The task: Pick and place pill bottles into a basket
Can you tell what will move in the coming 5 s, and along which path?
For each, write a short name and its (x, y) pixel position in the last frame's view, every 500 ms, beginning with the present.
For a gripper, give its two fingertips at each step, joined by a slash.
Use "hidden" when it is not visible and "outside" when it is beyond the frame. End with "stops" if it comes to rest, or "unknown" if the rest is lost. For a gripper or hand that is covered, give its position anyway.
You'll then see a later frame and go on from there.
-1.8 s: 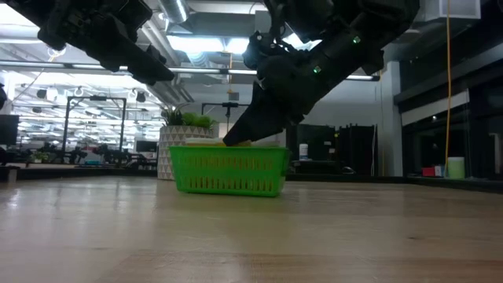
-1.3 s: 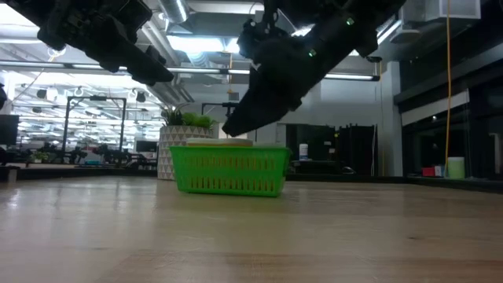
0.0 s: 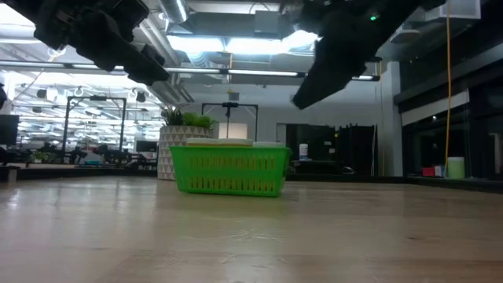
amber pill bottle with white cap: hidden hidden hidden hidden hidden hidden hidden hidden (501, 169) (499, 145) (378, 41)
robot's left gripper: (166, 76)/(147, 65) (168, 72)/(150, 58) (169, 71)/(153, 54) (173, 67)/(159, 46) (177, 67)/(165, 47) (176, 67)/(164, 48) (175, 68)/(164, 49) (175, 68)/(164, 49) (175, 69)/(164, 49) (175, 69)/(164, 49) (178, 69)/(167, 52)
robot's right gripper: (294, 106)/(298, 109) (357, 28)/(344, 59) outside outside outside outside outside outside outside outside outside/(352, 13)

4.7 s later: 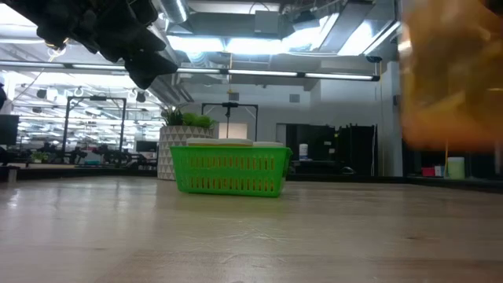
amber pill bottle with white cap: (458, 55) (324, 31) (294, 58) (283, 87) (271, 117) (271, 120) (272, 129) (273, 139) stops
robot's left gripper: (175, 69)/(164, 49) (178, 71)/(167, 54) (173, 80)/(161, 65) stops
robot's right gripper: outside/(431, 76) (332, 11)/(318, 35) (296, 45)/(289, 61) (282, 80)/(278, 92) (271, 106)/(268, 114) (271, 109)/(268, 117) (276, 115)/(274, 122) (272, 135)/(270, 138) stops

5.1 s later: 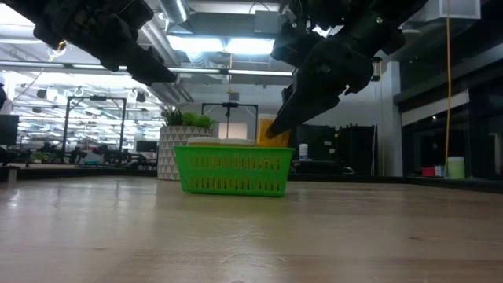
amber pill bottle with white cap: (273, 141) (273, 145) (271, 152) (271, 152) (269, 164) stops
robot's left gripper: (174, 78)/(159, 68) (173, 79)/(159, 68) (173, 79)/(159, 68) (173, 79)/(159, 69) (173, 79)/(159, 69) (173, 79)/(159, 69) (173, 79)/(159, 69) (173, 79)/(159, 69) (174, 81)/(160, 73) (172, 77)/(165, 73) (157, 68)/(157, 68)
robot's right gripper: (272, 133)/(268, 137) (272, 137)/(268, 140) (269, 145)/(265, 146) (269, 144)/(265, 146) (270, 145)/(265, 147) (270, 142)/(264, 144) (262, 127)/(257, 134) (270, 106)/(266, 114) (302, 66)/(301, 77) (331, 91)/(330, 92) (340, 76)/(340, 76)

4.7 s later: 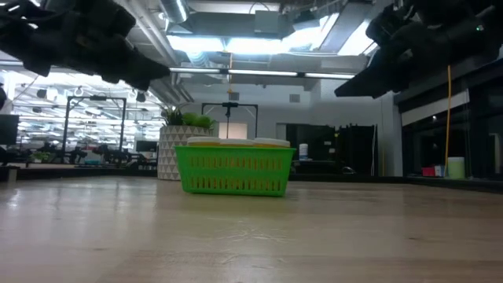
robot's left gripper: (169, 75)/(168, 74) (151, 62)/(151, 62) (145, 60)/(145, 60) (147, 69)/(147, 69) (147, 72)/(147, 72) stops
robot's right gripper: (335, 93)/(335, 93) (344, 60)/(344, 60) (373, 51)/(373, 51) (398, 57)/(398, 57) (393, 73)/(393, 73) stops

